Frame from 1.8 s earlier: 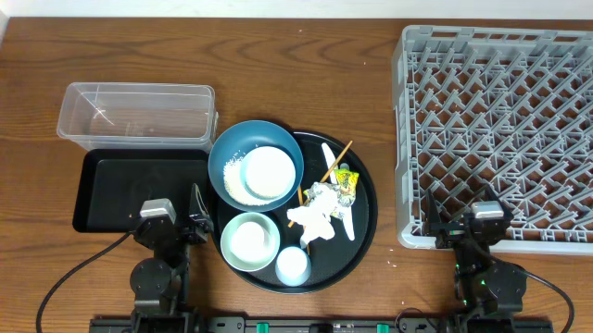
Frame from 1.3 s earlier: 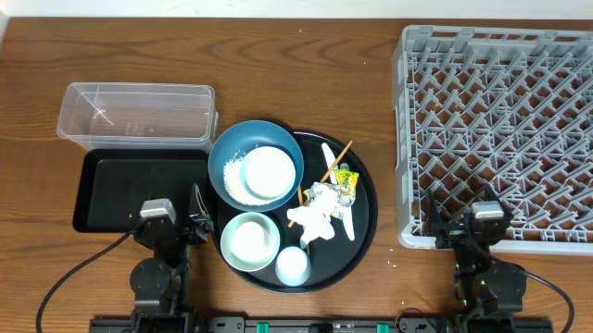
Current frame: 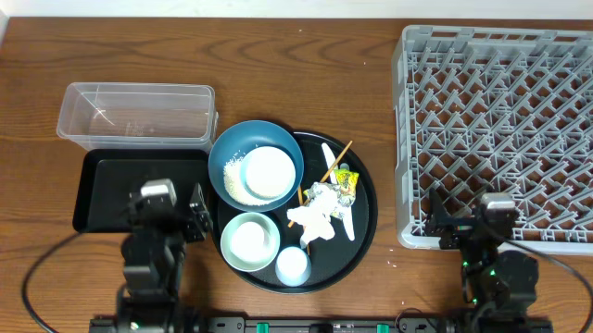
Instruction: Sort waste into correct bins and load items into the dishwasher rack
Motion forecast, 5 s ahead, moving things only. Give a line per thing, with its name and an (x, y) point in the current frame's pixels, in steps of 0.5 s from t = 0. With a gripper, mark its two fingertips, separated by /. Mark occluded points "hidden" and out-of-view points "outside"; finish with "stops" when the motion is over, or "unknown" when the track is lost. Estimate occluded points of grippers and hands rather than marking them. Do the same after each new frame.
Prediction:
yellow foil wrapper: (335, 189) (335, 189) (335, 189) (335, 189) (331, 179) (320, 155) (310, 131) (221, 114) (180, 118) stops
robot's left gripper: (157, 189)/(198, 185) (182, 163)/(223, 162) (232, 144)/(269, 148) (300, 146)/(334, 157) (331, 170)/(362, 184) (348, 177)/(349, 177) (325, 118)/(326, 119) (229, 79)/(230, 79) (164, 95)/(166, 94) (173, 103)/(208, 92) (282, 166)/(316, 174)
robot's right gripper: (433, 189)/(485, 187) (438, 178)/(490, 180) (447, 171)/(500, 176) (467, 174)/(520, 189) stops

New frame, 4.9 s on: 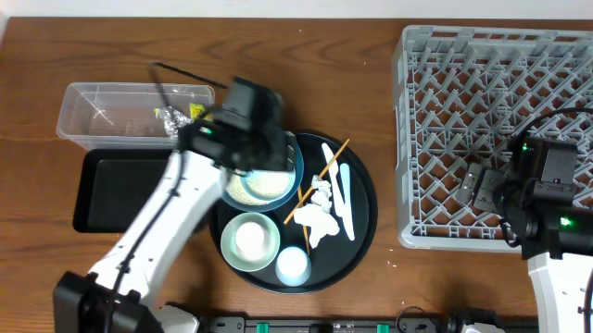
crumpled white napkin: (317, 215) (317, 215) (320, 217) (323, 194) (296, 176) (195, 111) hidden hidden hidden hidden (165, 127)
robot's left gripper: (265, 153)/(300, 157) (316, 207)/(342, 219) (324, 217)/(325, 218) (321, 193)/(322, 193) (290, 173)/(291, 173) (186, 105)/(187, 104) (155, 114)/(170, 110) (168, 127)/(192, 119) (213, 149)/(237, 144) (223, 152)/(248, 149) (236, 166)/(260, 164)

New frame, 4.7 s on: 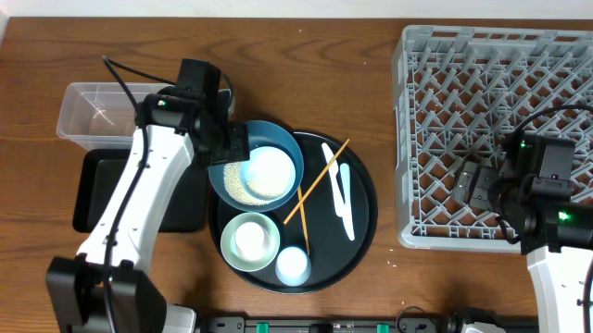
light blue bowl: (268, 173) (268, 173) (268, 173) (263, 171) (258, 169) (251, 166) (236, 158) (208, 152) (184, 155) (166, 154) (158, 148)
portion of white rice: (270, 172) (270, 172) (270, 172) (265, 171) (260, 169) (253, 166) (238, 157) (210, 151) (183, 161) (165, 176) (161, 195)
robot's left gripper: (224, 154)/(249, 151) (247, 167)/(271, 167) (280, 166)/(303, 168) (280, 173)/(296, 174) (283, 172)/(286, 172) (281, 166)/(282, 166) (273, 153)/(274, 153) (231, 138)/(232, 138) (188, 142)/(188, 142) (157, 141)/(157, 140) (153, 140)/(153, 139)

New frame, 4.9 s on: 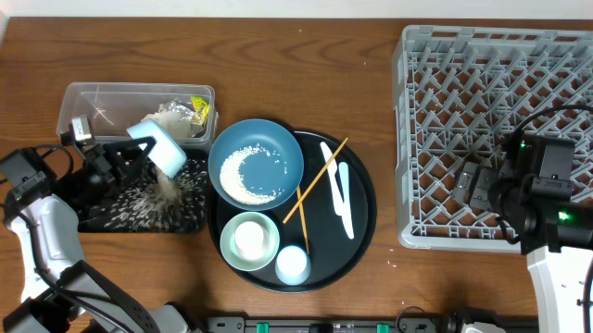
light blue bowl: (158, 148) (157, 149) (157, 150) (159, 150) (161, 152) (163, 154) (203, 162) (268, 175) (333, 189) (346, 201) (350, 203)
portion of white rice: (162, 194) (158, 196) (154, 196) stops
robot's left gripper: (153, 140)/(153, 139) (153, 143)/(153, 143) (153, 141)/(153, 141) (154, 141)/(153, 140) (156, 143)/(156, 143) (158, 143)/(158, 143) (197, 127)/(198, 127) (313, 149)/(314, 149) (356, 195)/(357, 195) (349, 196)/(363, 202) (236, 164)/(263, 166)
robot's right gripper: (459, 175)/(510, 189) (459, 175)/(510, 189) (459, 177)/(510, 191) (459, 177)/(510, 190) (459, 176)/(510, 190) (459, 177)/(510, 191) (459, 177)/(510, 191) (459, 176)/(510, 190) (459, 177)/(510, 191) (458, 177)/(510, 190) (434, 169)/(484, 168)

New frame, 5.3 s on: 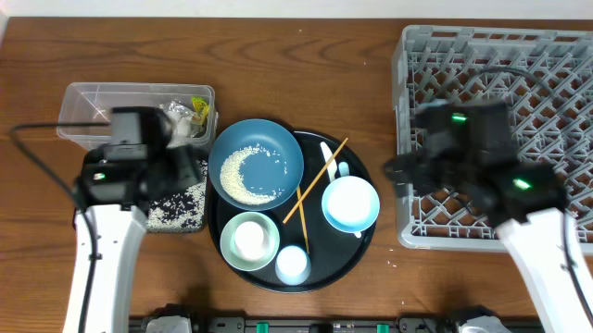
light blue bowl: (350, 203) (350, 203) (346, 206) (359, 152) (468, 54) (545, 22) hidden hidden hidden (583, 89) (579, 88)
robot's left gripper: (159, 176)/(191, 165) (138, 184)/(169, 168) (138, 184)/(169, 168) (138, 184)/(169, 168) stops
robot's right gripper: (377, 169)/(422, 150) (351, 190)/(376, 176) (366, 198)/(366, 198) (378, 153)/(378, 153) (517, 41)/(517, 41) outside outside outside (586, 75)/outside (576, 64)/outside (504, 68)/(541, 70)

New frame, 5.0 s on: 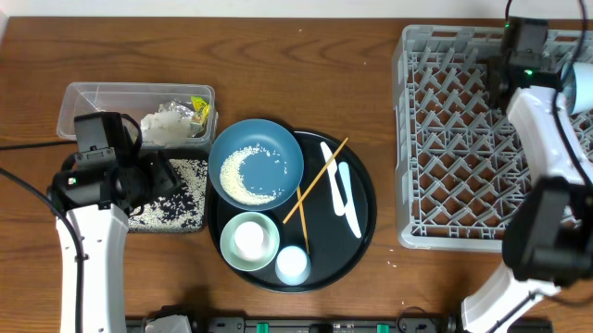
light blue cup: (293, 265) (293, 265) (293, 265) (293, 265) hidden hidden (305, 249) (350, 175) (504, 126) (576, 135) hidden
robot's right gripper: (504, 68)/(541, 70) (365, 126)/(400, 116) (306, 210)/(334, 186) (286, 266)/(305, 234) (285, 275)/(303, 241) (287, 268)/(300, 244) (292, 263)/(305, 241) (345, 165)/(368, 152) (521, 115)/(549, 125) outside outside

